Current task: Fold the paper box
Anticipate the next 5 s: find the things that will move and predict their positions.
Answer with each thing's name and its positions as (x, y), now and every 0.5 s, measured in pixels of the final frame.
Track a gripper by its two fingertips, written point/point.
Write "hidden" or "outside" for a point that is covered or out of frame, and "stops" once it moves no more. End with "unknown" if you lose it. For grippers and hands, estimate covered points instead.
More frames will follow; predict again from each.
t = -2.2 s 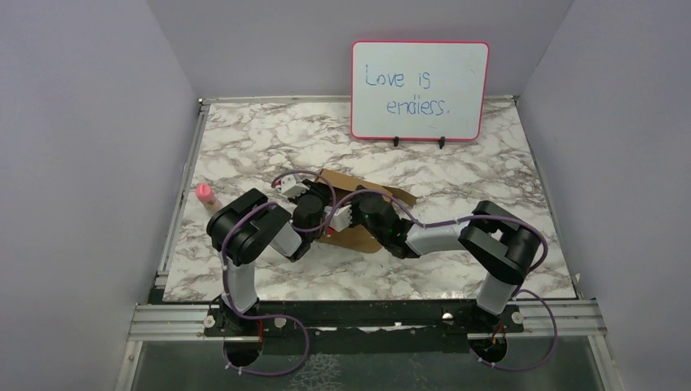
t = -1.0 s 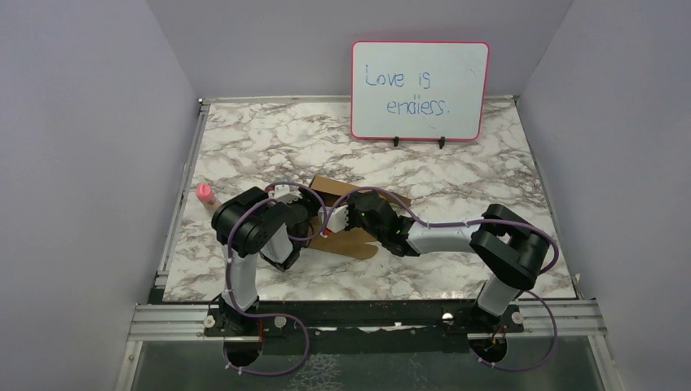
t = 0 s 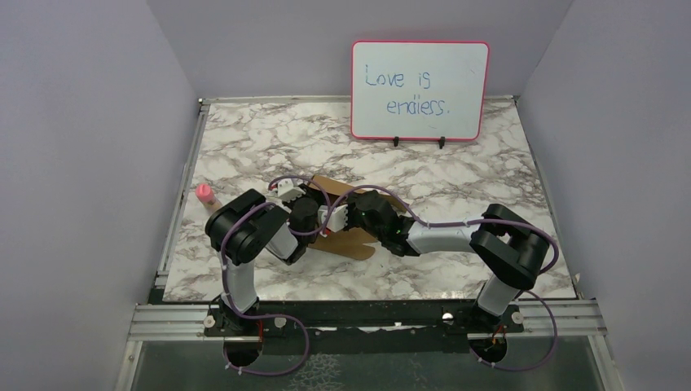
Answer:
brown cardboard box: (345, 215) (345, 215) (344, 213) (343, 216) (342, 218) (341, 218) (340, 218) (338, 217) (334, 215) stops
robot's left gripper: (309, 189)/(314, 186) (305, 192)/(315, 186) (310, 188)/(316, 184) (308, 189)/(318, 184) (296, 200)/(315, 192) (293, 209)/(315, 202) (298, 198)/(315, 194) (305, 193)/(316, 191) (302, 190)/(313, 188) stops

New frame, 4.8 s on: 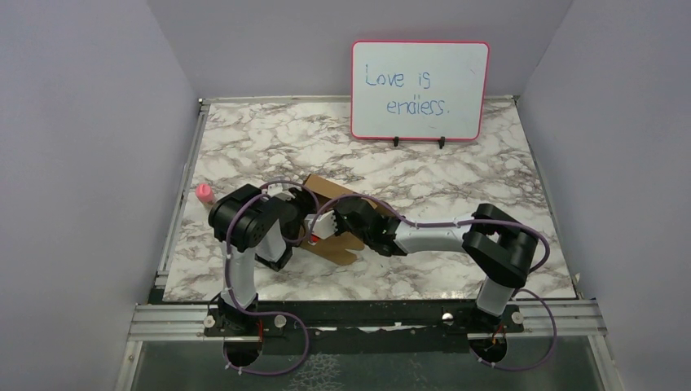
robot's left gripper: (305, 191)/(309, 189) (304, 191)/(309, 188) (305, 192)/(314, 188) (297, 205)/(311, 200) (282, 201)/(299, 193) (272, 191)/(292, 182) (285, 183)/(303, 175) (292, 183)/(307, 176) (295, 186)/(309, 179) stops
robot's right gripper: (342, 198)/(342, 198) (341, 199)/(341, 199) (342, 200)/(342, 199) (340, 202)/(340, 202) (343, 208)/(341, 200) (347, 214)/(346, 193) (346, 210)/(358, 179) (379, 213)/(400, 195) (374, 215)/(395, 199) (374, 206)/(396, 190) (367, 204)/(387, 189)

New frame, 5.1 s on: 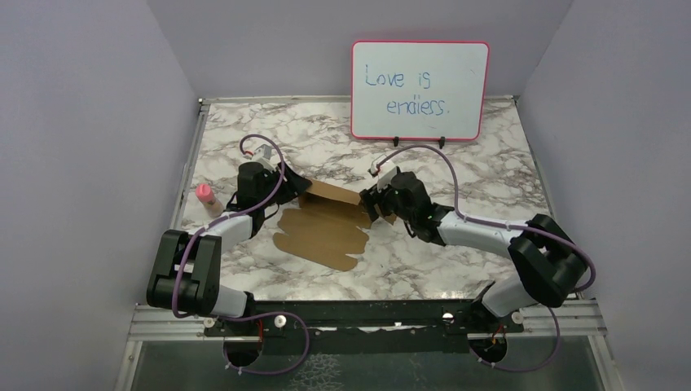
robot's right gripper: (363, 201)/(383, 187) (358, 193)/(377, 176) (363, 192)/(385, 175) (374, 190)/(398, 180) (373, 217)/(390, 212) (363, 210)/(377, 208) (359, 207)/(369, 204) (353, 211)/(361, 206) (359, 217)/(370, 207) (379, 201)/(393, 190) (386, 183)/(400, 171)

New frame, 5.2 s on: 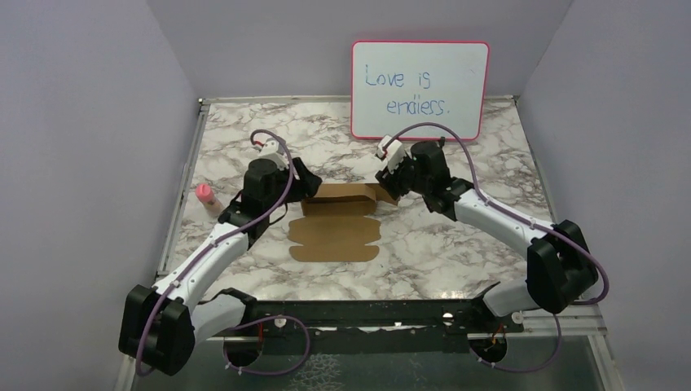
brown cardboard box: (337, 220) (337, 220) (335, 221) (334, 221) (334, 221) (334, 220) (328, 212) (325, 205) stops
robot's left gripper: (302, 181)/(319, 179) (329, 200)/(347, 204) (340, 216)/(357, 222) (348, 211)/(366, 219) (351, 211)/(373, 219) (353, 206)/(375, 211) (350, 204)/(363, 206) (339, 200)/(352, 200) (342, 202)/(354, 202) (346, 202)/(358, 202) (347, 203)/(360, 202)
robot's right gripper: (381, 183)/(392, 169) (378, 193)/(384, 181) (377, 192)/(379, 188) (376, 193)/(377, 191) (375, 193)/(376, 191) (374, 194)/(375, 192) (374, 195)/(375, 193) (373, 195)/(374, 193) (372, 195)/(373, 193) (370, 194)/(372, 193) (366, 189)/(367, 188)

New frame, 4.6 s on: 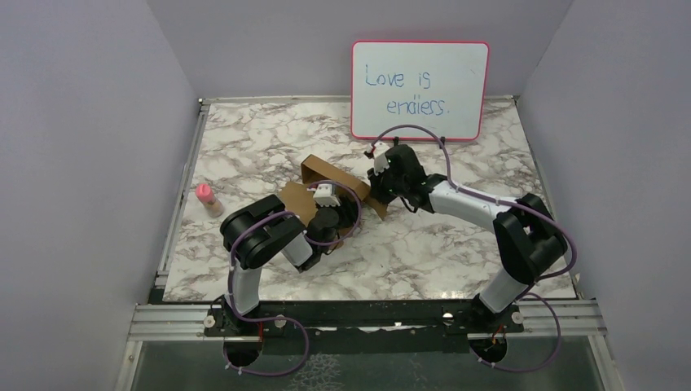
brown cardboard box: (325, 202) (323, 202) (323, 201) (331, 202) (339, 210) (345, 214) (346, 216) (347, 218) stops
robot's left gripper: (346, 202)/(358, 202) (343, 204)/(357, 203) (327, 214)/(341, 212) (343, 216)/(354, 216) (359, 217)/(370, 218) (356, 222)/(369, 224) (346, 190)/(364, 194) (318, 161)/(342, 161) (332, 182)/(350, 184) (339, 182)/(352, 184) (341, 184)/(352, 185)
robot's right gripper: (370, 194)/(372, 193) (367, 189)/(368, 188) (366, 188)/(368, 188) (366, 183)/(367, 182) (364, 181)/(365, 181) (365, 183)/(367, 182) (366, 185)/(368, 184) (365, 187)/(367, 186) (365, 188)/(367, 188) (366, 189)/(369, 188) (368, 192)/(373, 189)

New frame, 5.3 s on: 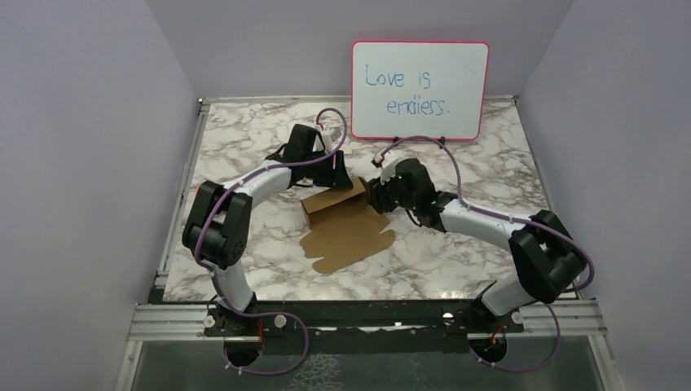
brown cardboard box: (345, 223) (345, 221) (345, 222) (342, 223) (342, 223) (342, 223) (342, 225) (349, 228) (357, 232) stops
robot's right gripper: (368, 199)/(377, 192) (397, 169)/(409, 164) (388, 169)/(398, 161) (379, 193)/(385, 184) (372, 210)/(377, 201) (364, 211)/(369, 200) (360, 207)/(364, 197) (357, 201)/(363, 193) (360, 199)/(364, 195) stops

